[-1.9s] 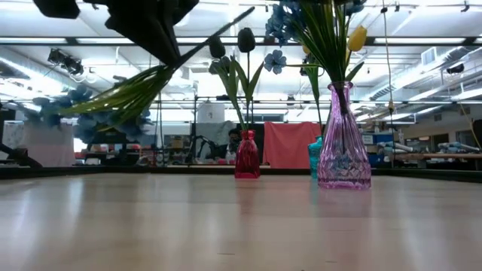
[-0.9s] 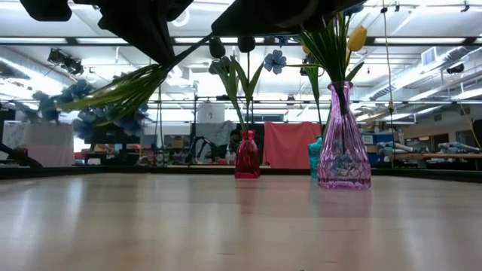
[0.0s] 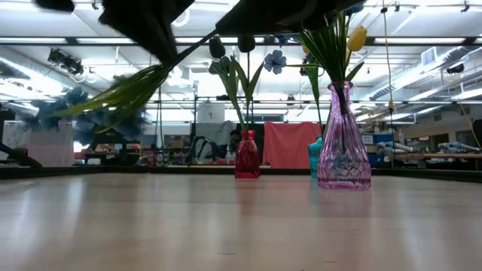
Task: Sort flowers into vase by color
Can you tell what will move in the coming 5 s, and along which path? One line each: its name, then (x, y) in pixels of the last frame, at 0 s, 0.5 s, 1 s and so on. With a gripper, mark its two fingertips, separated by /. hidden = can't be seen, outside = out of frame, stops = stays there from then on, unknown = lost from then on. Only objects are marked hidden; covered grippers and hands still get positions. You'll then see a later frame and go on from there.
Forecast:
blue flower bunch: (114, 97) (160, 100) (162, 84) (162, 71) (157, 71) (151, 64) (146, 40) (154, 13) (189, 2) (234, 4) (232, 4)
robot's left gripper: (176, 62)/(173, 62) (197, 12)/outside (209, 38)/(208, 21) (203, 35)/(203, 20) (204, 40)/(203, 24) (204, 43)/(204, 28) (204, 29)/(204, 28) (205, 28)/(205, 26) (217, 33)/(217, 31) (239, 14)/(238, 12) outside
robot's right gripper: (223, 32)/(223, 32) (238, 42)/(238, 42) (246, 37)/(247, 37) (233, 18)/(233, 18) (230, 20)/(230, 20) (221, 16)/(222, 16) (219, 20)/(220, 20) (216, 9)/(241, 10) outside outside (338, 53)/(339, 77)

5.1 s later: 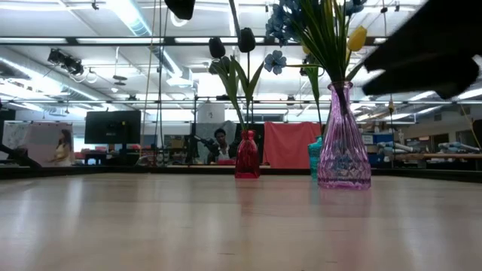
blue flower bunch: (232, 4) (238, 4) (244, 5) (248, 5) (262, 8) (272, 8) (275, 8) (282, 9) (280, 9) (277, 11) (280, 19)
purple glass vase: (343, 143) (343, 143) (343, 143) (332, 143) (322, 143) (293, 143) (276, 142) stops
blue flower bunch: (322, 45) (322, 45) (322, 45) (313, 46) (304, 46) (274, 46) (260, 44) (259, 42) (258, 43) (258, 44) (265, 46)
robot's left gripper: outside outside outside outside outside outside outside (289, 7)/(290, 6) (283, 24)/(284, 24) (280, 46)/(281, 46) (279, 79)/(279, 79)
robot's right gripper: (361, 65)/(360, 88) (380, 139)/(385, 139) (369, 156)/(376, 155) (335, 155)/(341, 157) (312, 152)/(321, 156) (281, 153)/(294, 157) (256, 150)/(272, 153) stops

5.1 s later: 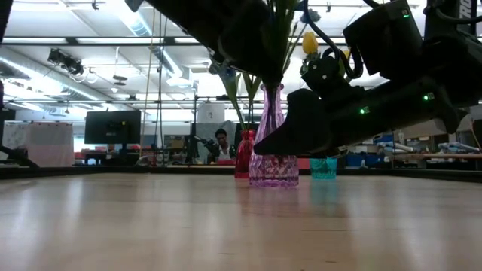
blue flower bunch: (280, 21) (280, 19) (280, 18) (278, 20) (276, 23) (274, 26) (271, 29) stops
robot's left gripper: (278, 80)/(280, 80) (275, 58)/(280, 59) (281, 45)/(286, 45) (281, 50)/(282, 51) (276, 67)/(277, 67) (268, 65)/(274, 67) (243, 69)/(246, 72) (212, 60)/(213, 60) (176, 57)/(174, 51) (153, 40)/(150, 31) (133, 32)/(130, 23)
robot's right gripper: (256, 150)/(273, 153) (256, 150)/(273, 153) (256, 150)/(273, 154) (256, 150)/(273, 154) (256, 150)/(273, 154) (256, 150)/(273, 154) (256, 149)/(273, 153) (257, 150)/(274, 153) (256, 151)/(275, 153) (299, 110)/(306, 125) (341, 67)/(333, 93)

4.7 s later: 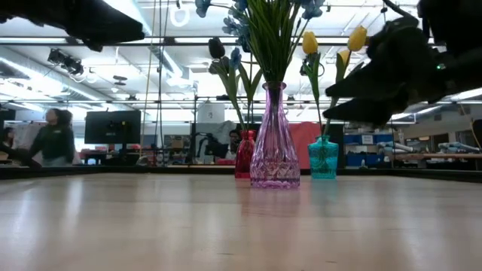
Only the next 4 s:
robot's left gripper: (145, 35)/(143, 27) (128, 32)/(125, 22) (117, 46)/(114, 37) (116, 26)/(111, 13) (118, 39)/(115, 31) (79, 3)/outside (88, 20)/(69, 7) stops
robot's right gripper: (323, 95)/(321, 115) (343, 62)/(335, 86) (362, 45)/(352, 68) (382, 33)/(371, 57) (376, 39)/(369, 60) (374, 44)/(367, 69) stops

